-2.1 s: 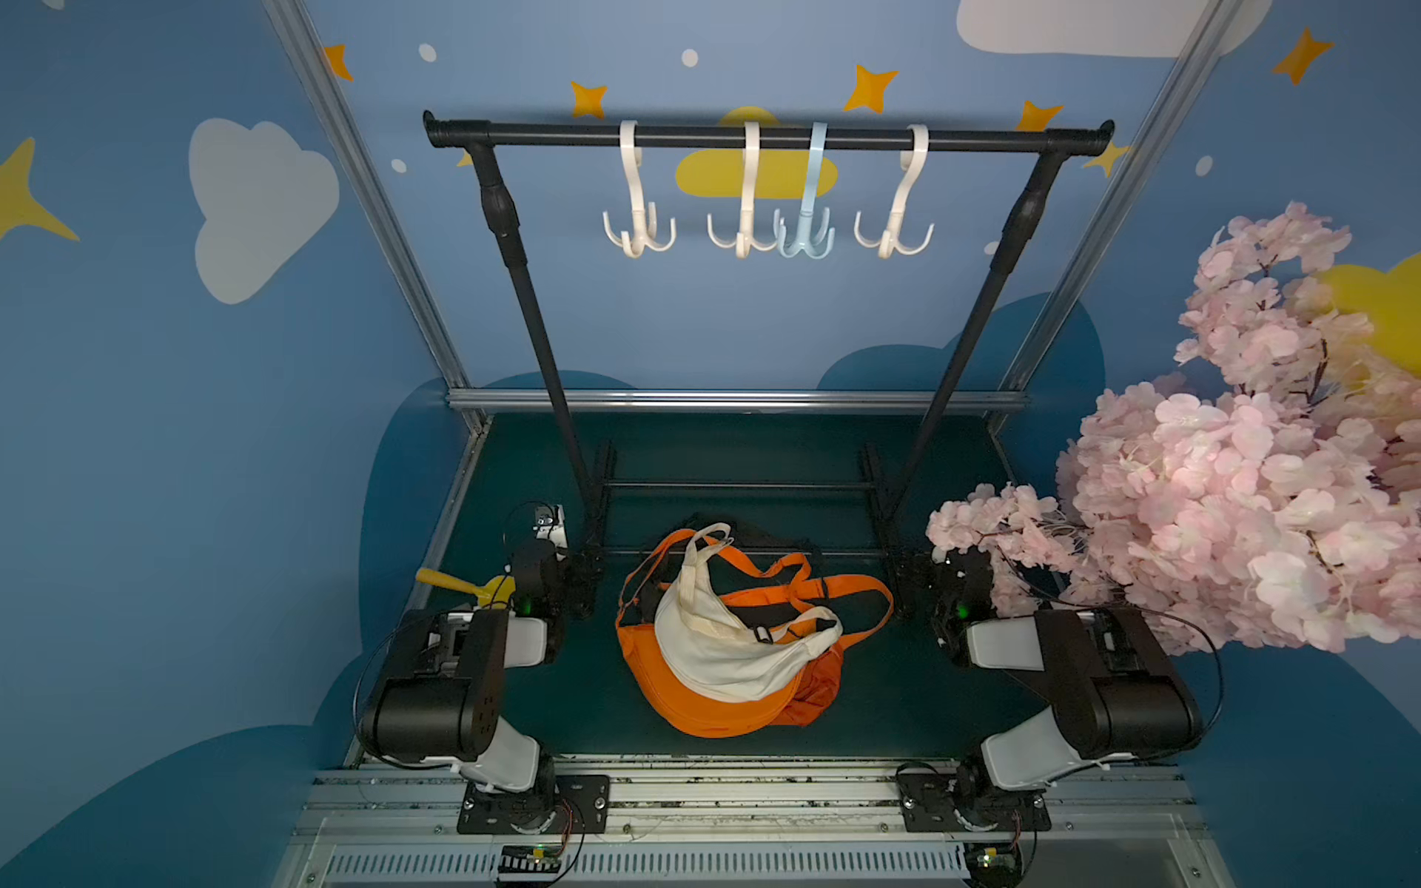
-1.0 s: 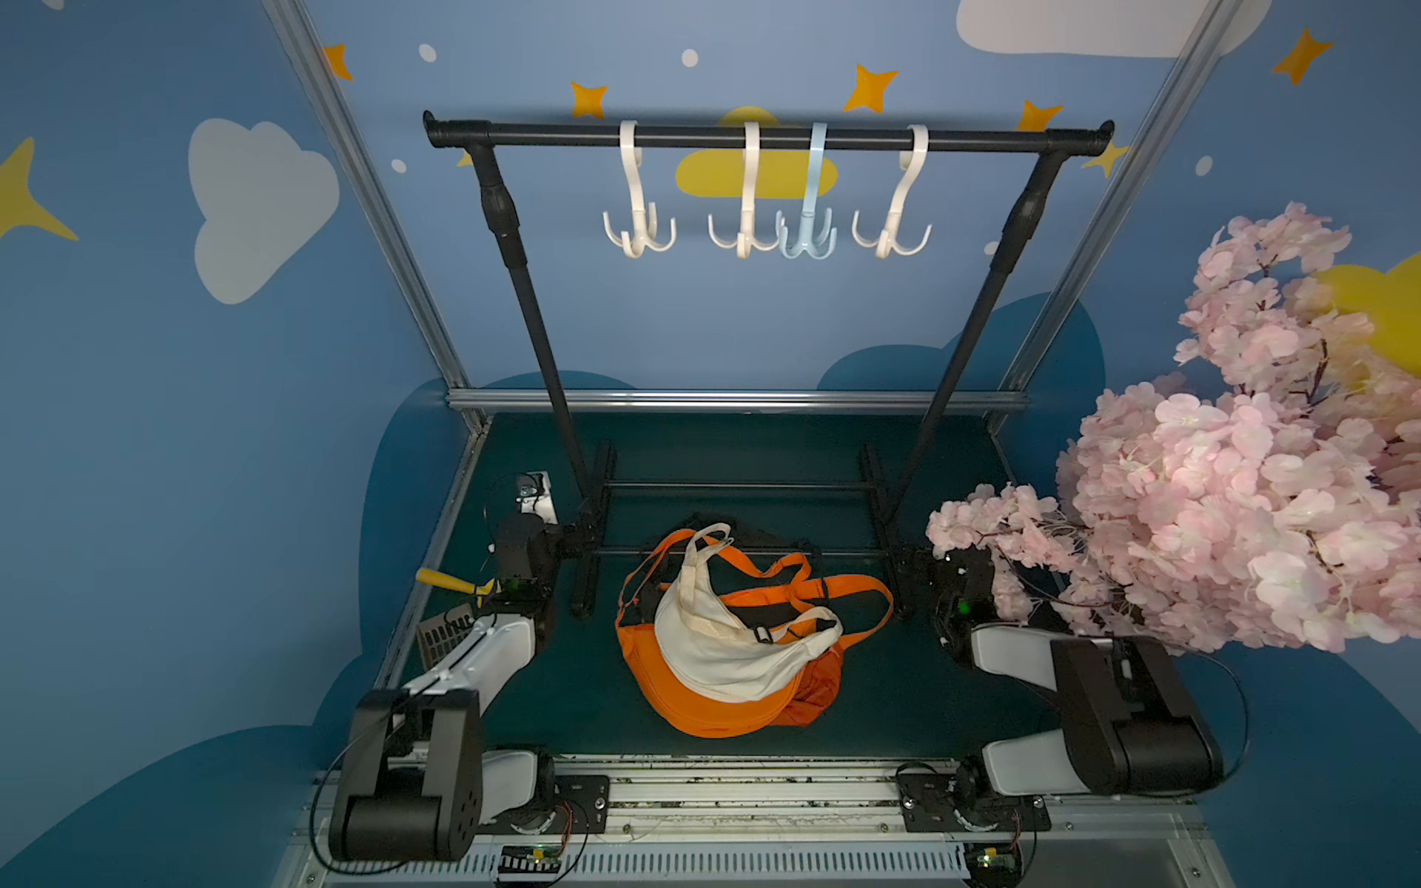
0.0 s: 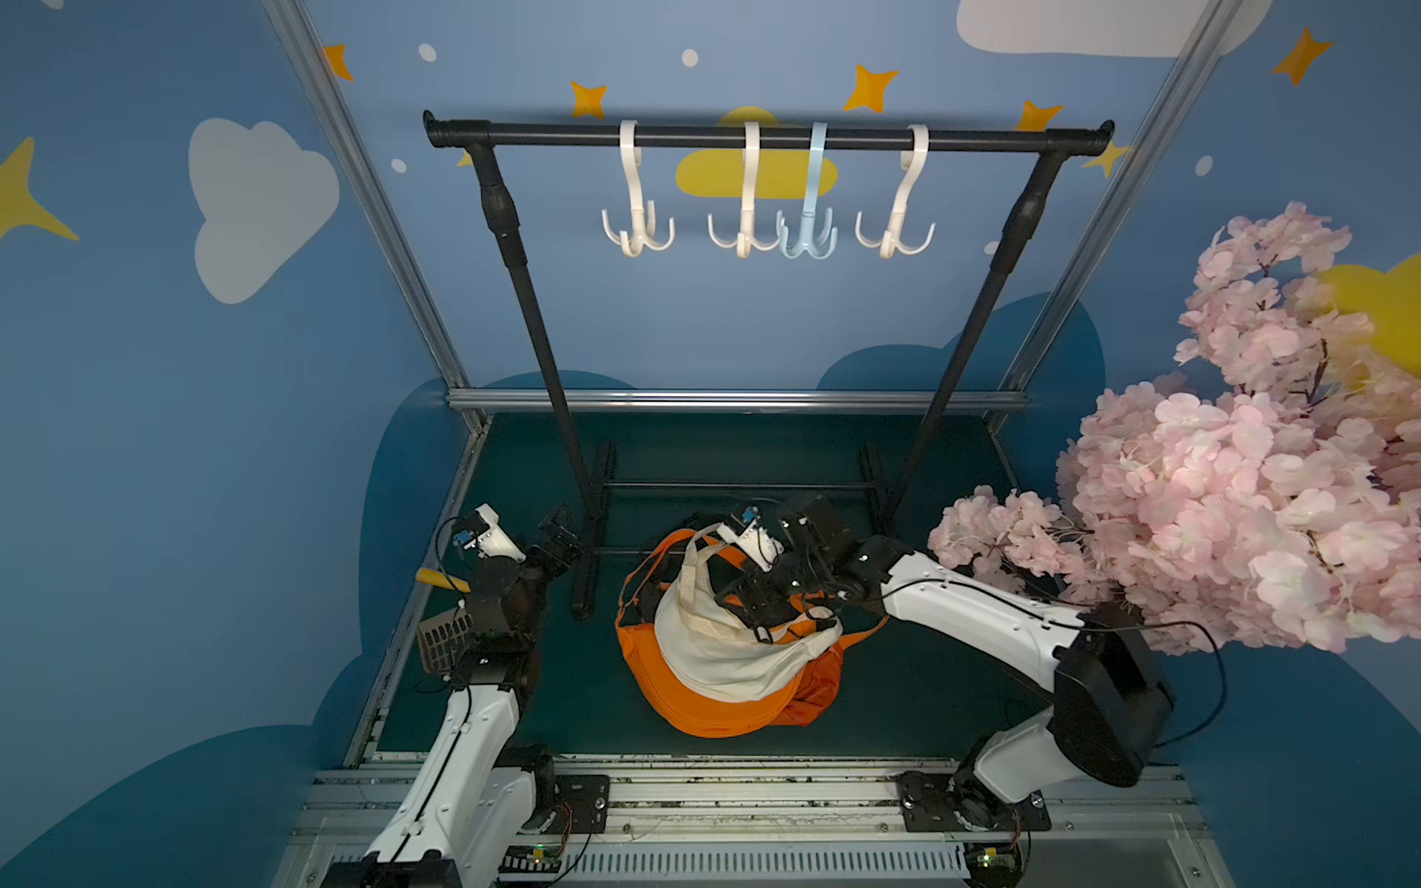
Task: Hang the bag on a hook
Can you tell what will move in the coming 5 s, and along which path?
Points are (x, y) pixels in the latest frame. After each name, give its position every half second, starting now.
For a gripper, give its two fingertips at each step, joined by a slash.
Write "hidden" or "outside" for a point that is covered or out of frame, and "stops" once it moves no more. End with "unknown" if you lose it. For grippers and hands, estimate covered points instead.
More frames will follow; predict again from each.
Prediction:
cream shoulder bag: (731, 633) (731, 633) (737, 621) (738, 617) (738, 616) (738, 614) (729, 608) (713, 604) (704, 584) (668, 417) (666, 451)
left gripper: (562, 508)/(579, 542) (565, 508)/(583, 542) (646, 510)/(652, 547) (733, 531)/(722, 569) (765, 528)/(755, 554) (747, 518)/(743, 527) (710, 508)/(708, 517) (684, 493)/(684, 501) (662, 463)/(662, 473) (595, 355)/(595, 366) (579, 273)/(579, 284)
right gripper: (735, 591)/(759, 628) (720, 602)/(735, 623) (755, 536)/(762, 547) (770, 503)/(774, 511) (777, 501)/(782, 510) (795, 508)/(800, 517) (792, 506)/(796, 515) (769, 504)/(773, 513) (760, 488)/(764, 497) (764, 377)/(768, 386) (715, 284)/(719, 293)

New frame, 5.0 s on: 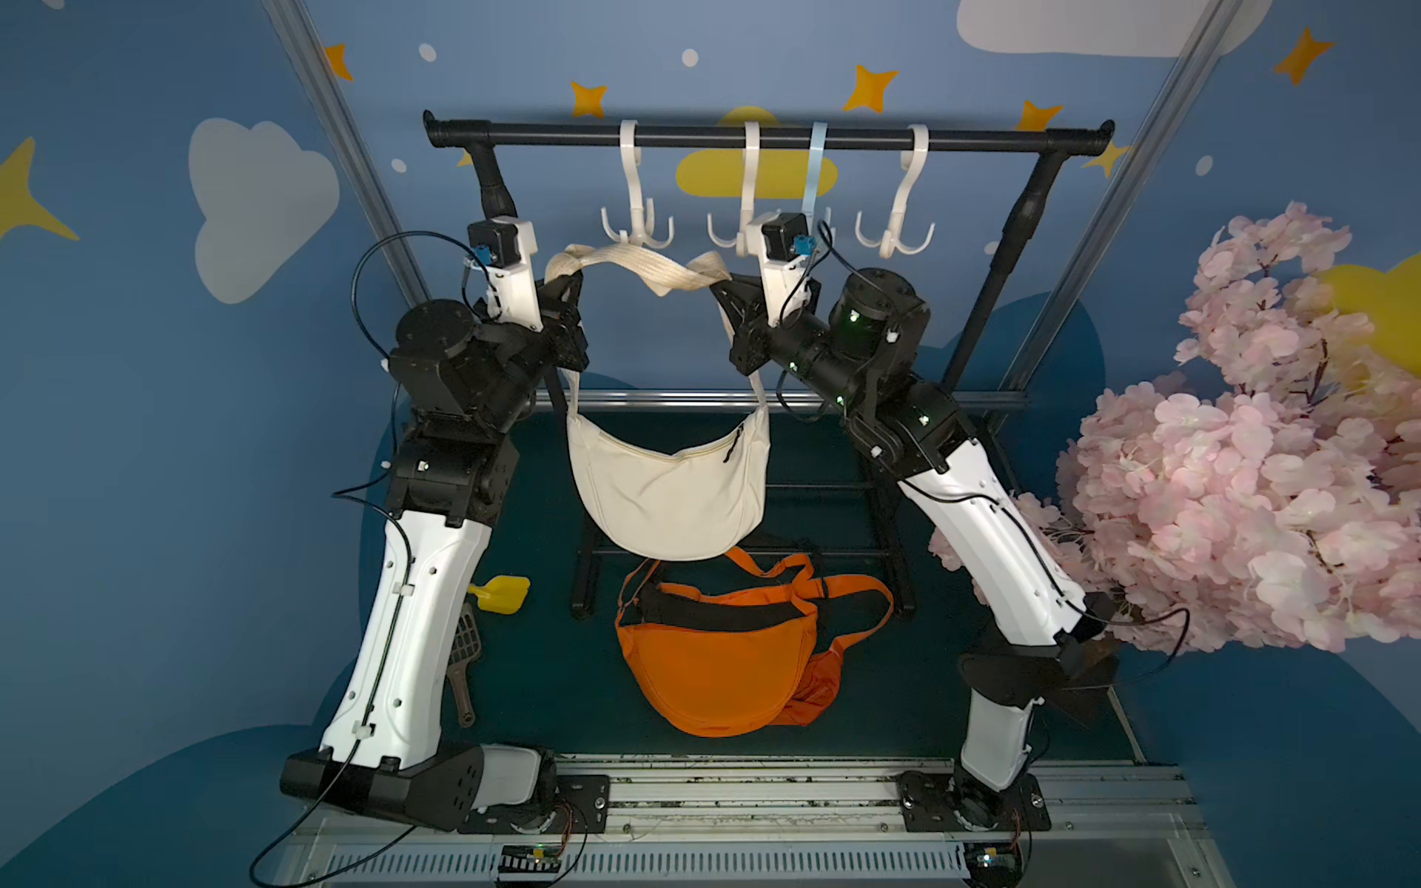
cream shoulder bag: (666, 451) (642, 414) (640, 406) (632, 382) (639, 397) (651, 414) (666, 422) (655, 424) (653, 413) (673, 426) (665, 423)
left gripper: (579, 273)/(579, 284) (601, 252)/(601, 263) (611, 258)/(611, 269) (613, 259)/(613, 271) (613, 280)/(613, 290) (622, 305)/(616, 326) (642, 331)/(622, 377) (626, 357)/(611, 415) (604, 444)/(597, 502) (595, 486)/(593, 546) (595, 486)/(593, 546)
right gripper: (715, 284)/(719, 293) (701, 263)/(705, 272) (687, 262)/(692, 271) (683, 264)/(687, 273) (680, 288)/(685, 297) (676, 319)/(687, 339) (668, 351)/(693, 395) (710, 422)/(737, 462) (755, 548)/(777, 579) (755, 571)/(770, 597) (744, 571)/(759, 595)

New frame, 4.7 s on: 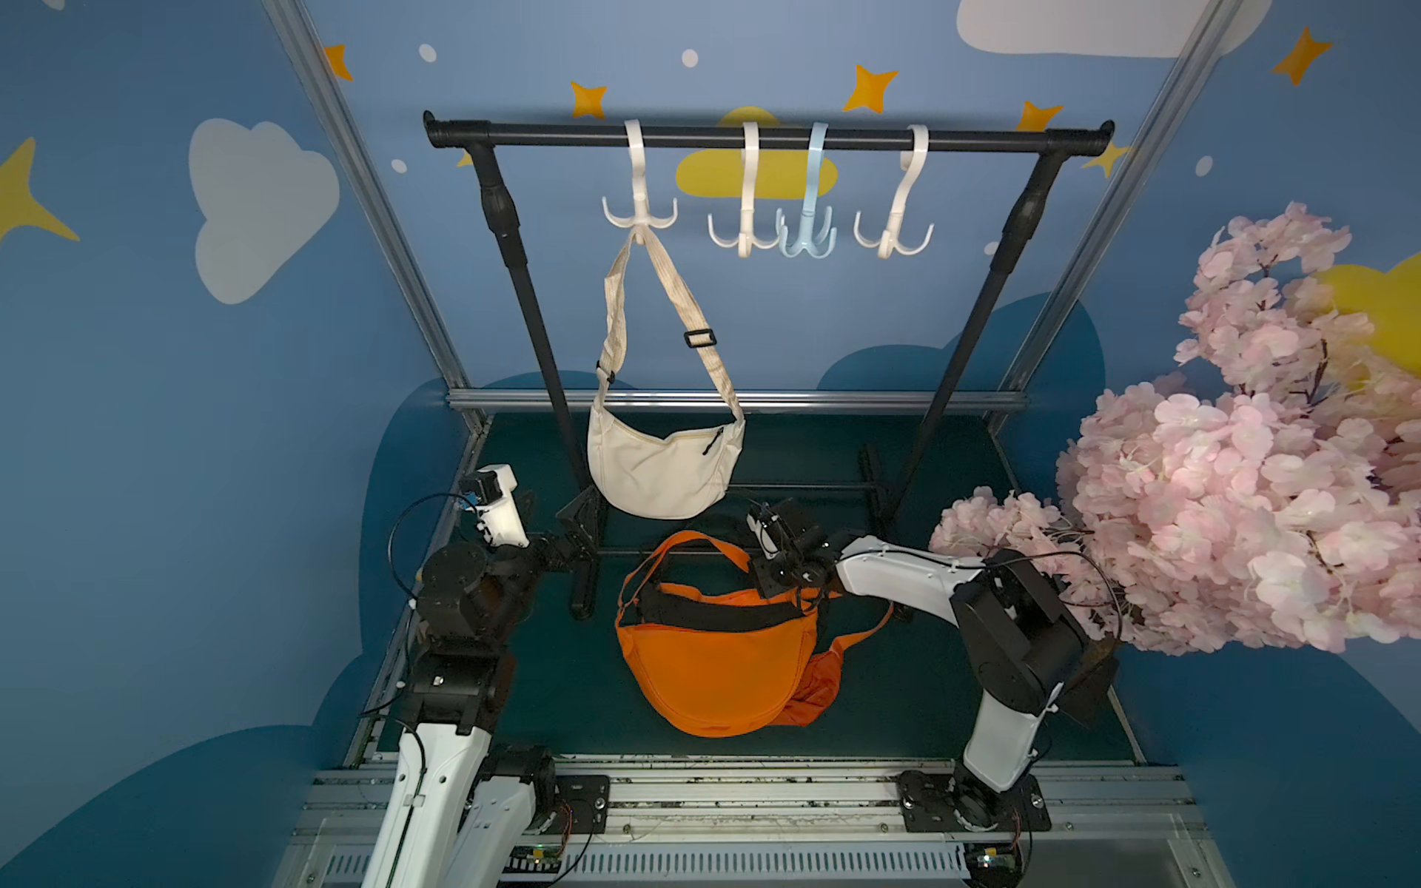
bright orange shoulder bag: (717, 655) (717, 655) (717, 655) (717, 654) (718, 650) (720, 644) (724, 642) (730, 608) (727, 514) (723, 461) (718, 424)
left gripper: (595, 486)/(593, 546) (595, 486)/(593, 546) (595, 486)/(593, 546) (600, 495)/(596, 552) (636, 516)/(628, 566) (704, 544)/(691, 582) (704, 544)/(696, 562) (695, 501)/(692, 512) (714, 412)/(715, 429) (722, 363)/(724, 379) (726, 329)/(726, 341)
right gripper: (750, 571)/(766, 597) (741, 571)/(755, 593) (736, 574)/(746, 588) (741, 567)/(747, 576) (750, 539)/(756, 548) (763, 501)/(767, 510) (767, 499)/(772, 508) (778, 480)/(782, 489) (779, 420)/(783, 429) (771, 362)/(776, 371) (760, 305)/(765, 314)

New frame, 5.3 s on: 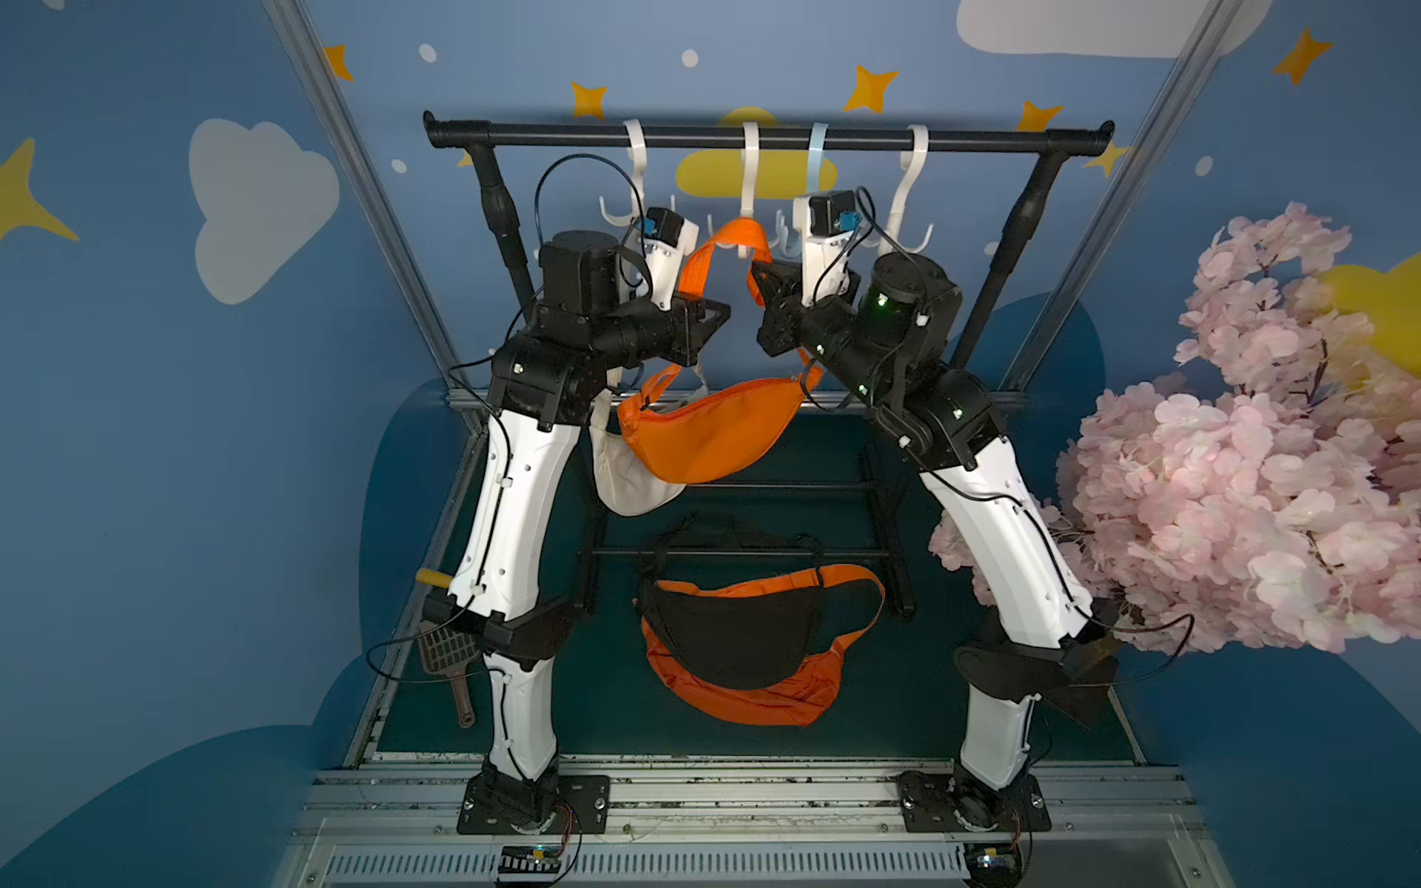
bright orange shoulder bag: (715, 400) (750, 407) (731, 402) (723, 430) (710, 456) (713, 460) (723, 457) (731, 424) (735, 414) (715, 406) (740, 434)
right gripper: (753, 266)/(757, 275) (760, 255)/(764, 264) (755, 266)/(759, 275) (740, 296)/(749, 323) (734, 331)/(751, 380) (737, 374)/(756, 421) (754, 350)/(762, 391) (762, 290)/(767, 304) (739, 274)/(743, 283) (738, 270)/(742, 280) (739, 284)/(745, 298)

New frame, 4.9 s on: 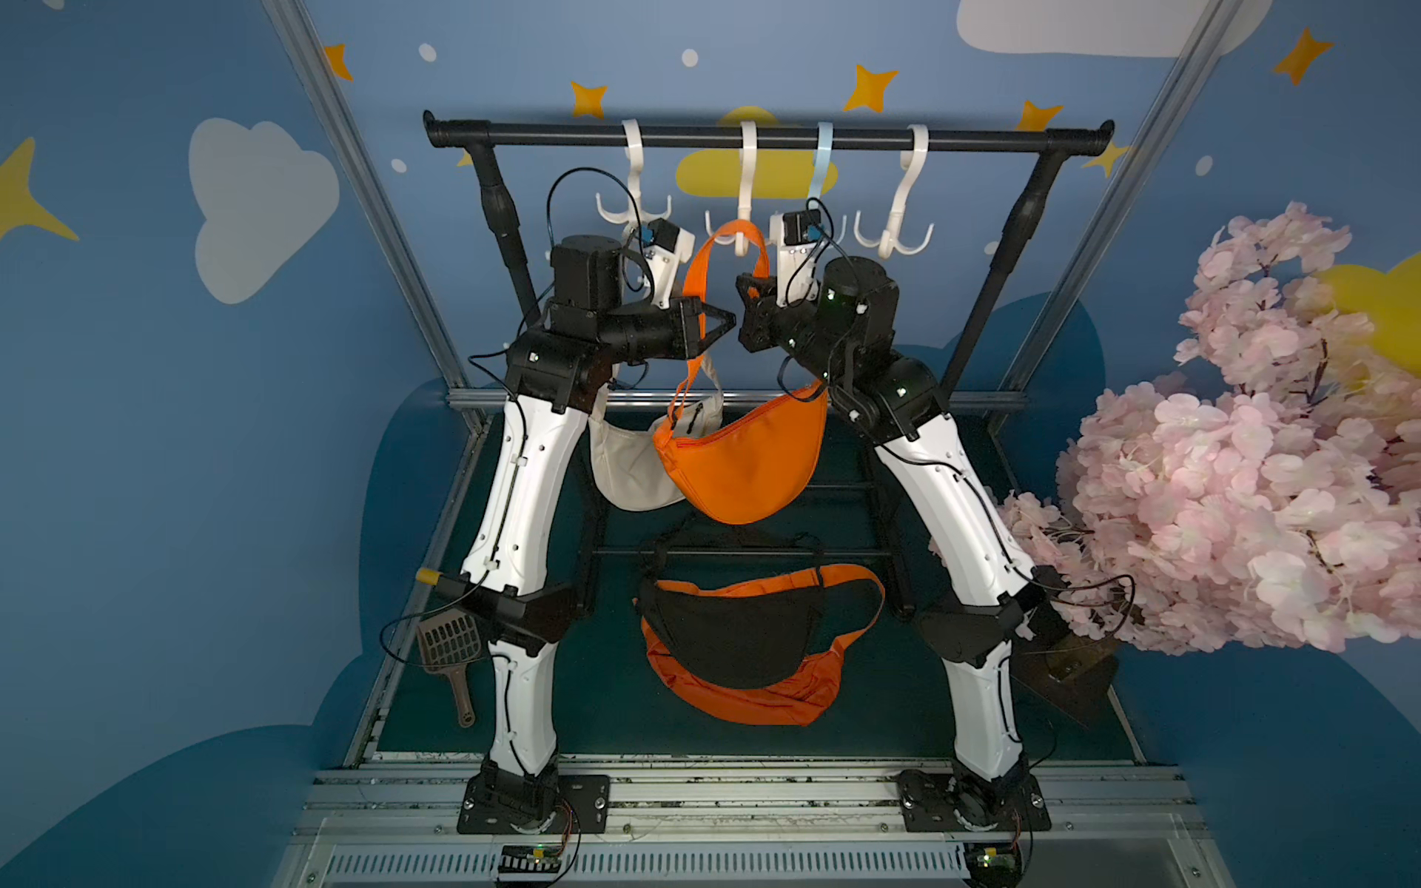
bright orange shoulder bag: (742, 431) (736, 445) (729, 459) (739, 426) (734, 428) stops
left gripper: (735, 315)/(735, 324) (729, 331)/(717, 355) (723, 348)/(699, 387) (695, 377)/(674, 429) (653, 437)/(640, 494) (633, 468)/(624, 528) (634, 474)/(625, 531) (639, 475)/(628, 529) (658, 484)/(643, 538) (712, 527)/(690, 568) (760, 528)/(743, 562)
right gripper: (739, 277)/(744, 289) (737, 311)/(749, 337) (735, 344)/(754, 386) (769, 436)/(789, 477) (809, 520)/(822, 556) (815, 526)/(823, 555) (812, 525)/(818, 546) (808, 527)/(813, 541) (802, 523)/(806, 532) (799, 504)/(804, 513) (786, 488)/(791, 497)

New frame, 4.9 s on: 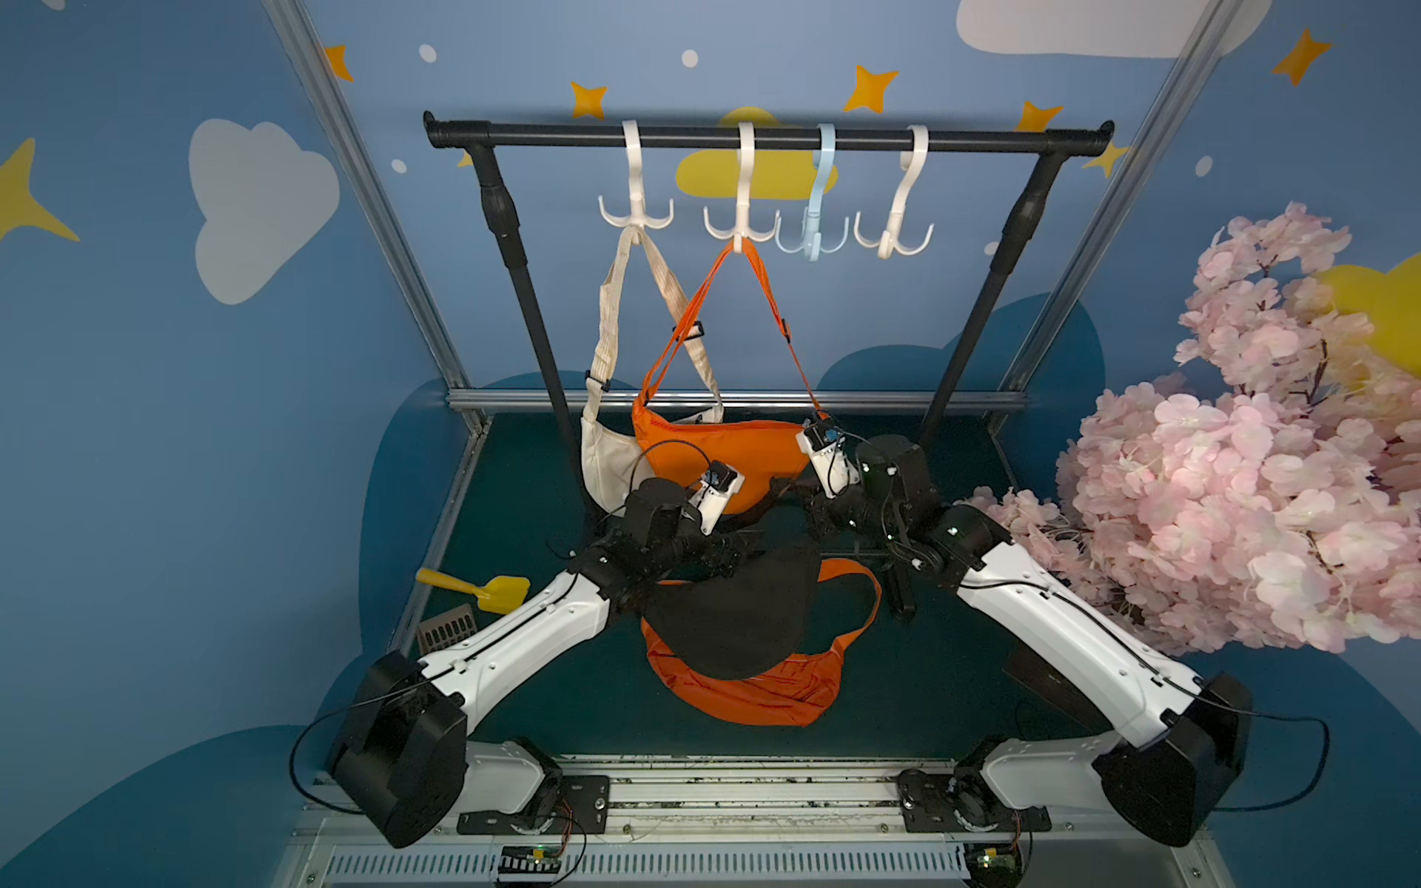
black shoulder bag: (735, 597) (736, 593) (736, 586) (732, 568) (732, 554) (733, 553) (731, 555) (738, 532) (748, 503) (758, 474) (788, 434)
left gripper: (762, 531)/(744, 566) (749, 514)/(740, 534) (727, 489)/(724, 500) (724, 456)/(725, 467) (726, 437)/(728, 448) (728, 437)/(728, 454) (717, 497)/(711, 526) (729, 471)/(724, 498) (743, 425)/(741, 445) (757, 379)/(757, 393) (781, 321)/(781, 334)
right gripper: (784, 488)/(788, 497) (802, 483)/(806, 492) (811, 475)/(815, 483) (789, 499)/(806, 524) (770, 504)/(796, 541) (736, 463)/(758, 497) (746, 426)/(755, 441) (766, 403)/(772, 414) (788, 380)/(793, 391) (810, 356)/(814, 367) (853, 289)/(858, 300)

